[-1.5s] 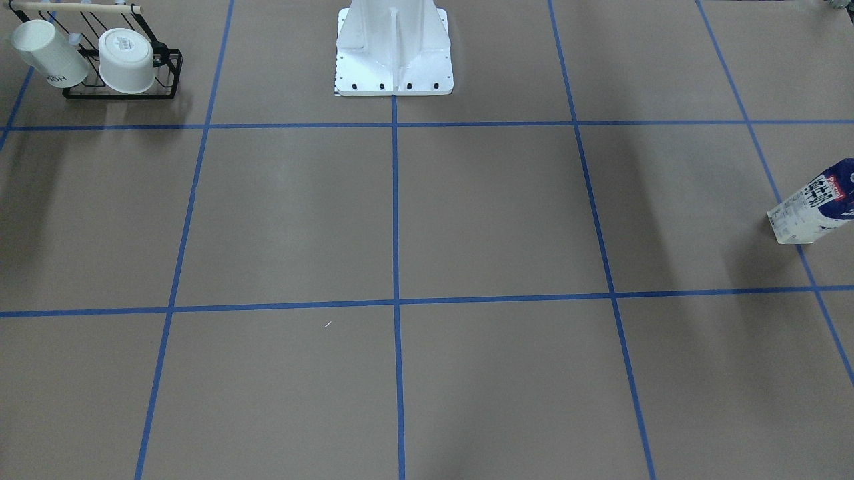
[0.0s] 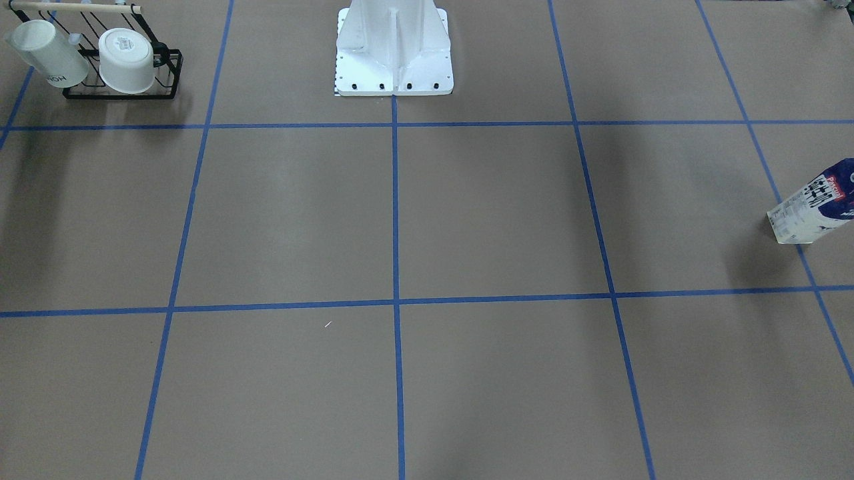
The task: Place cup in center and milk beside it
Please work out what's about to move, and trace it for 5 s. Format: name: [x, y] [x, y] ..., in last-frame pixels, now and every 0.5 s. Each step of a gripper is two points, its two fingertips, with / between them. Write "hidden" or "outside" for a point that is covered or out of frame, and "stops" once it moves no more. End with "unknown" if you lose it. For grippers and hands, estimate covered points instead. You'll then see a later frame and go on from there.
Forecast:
white cup: hidden hidden hidden hidden hidden hidden hidden hidden [67, 253] [183, 236] [300, 219]
left gripper: outside outside outside outside outside outside outside outside [72, 232]/[53, 236] [196, 222]/[178, 222] [319, 211]/[303, 209]

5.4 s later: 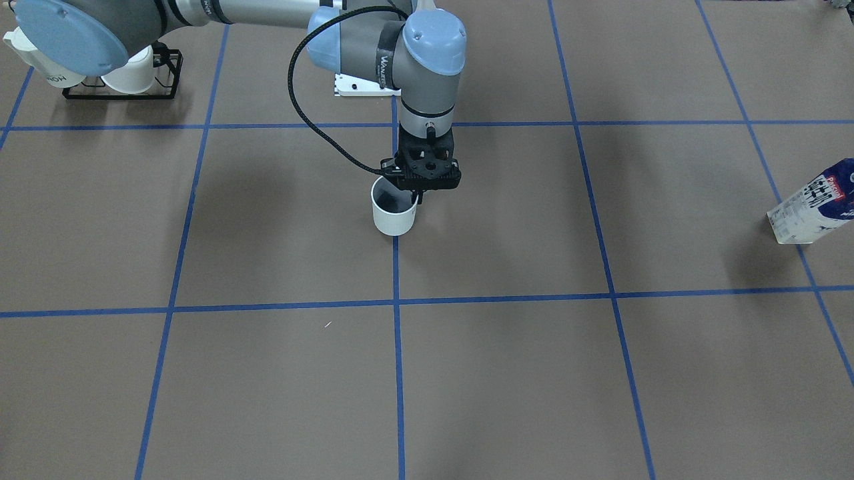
left gripper: [419, 203]/[404, 199] [423, 200]/[408, 199] [419, 217]/[377, 221] [416, 232]/[351, 240] outside outside outside outside outside outside outside

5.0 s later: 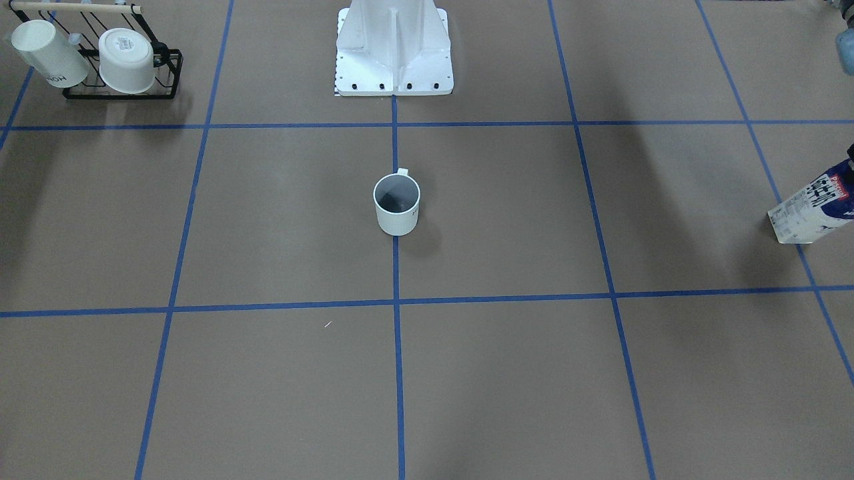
blue and white milk carton: [818, 204] [820, 206] [814, 211] [789, 219] [750, 225] [606, 213] [484, 202] [463, 199] [451, 195] [450, 192] [448, 189]
right gripper: outside outside outside outside [768, 204]/[799, 200] [613, 193]/[644, 187] [481, 184]/[513, 177] [454, 181]/[485, 177] [439, 176]/[477, 175] [434, 167]/[485, 171] [471, 167]/[533, 174]

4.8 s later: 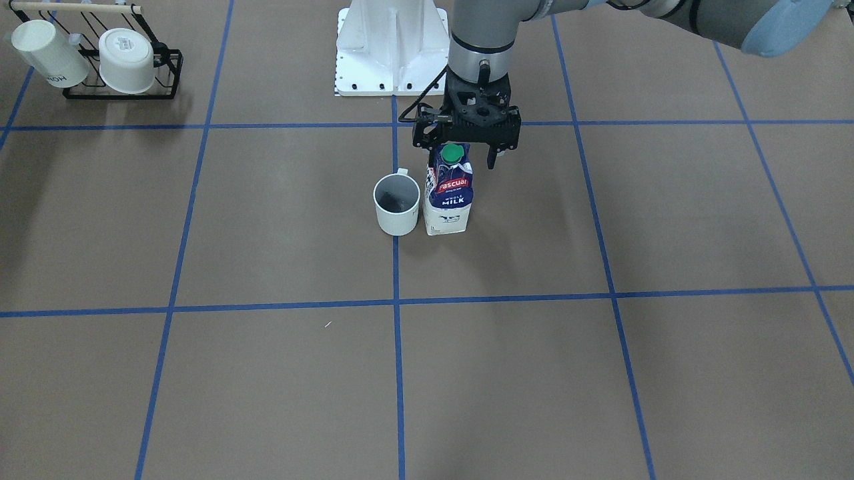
right gripper: [431, 161]/[491, 168] [562, 180]/[629, 189] outside outside outside outside outside outside outside outside outside

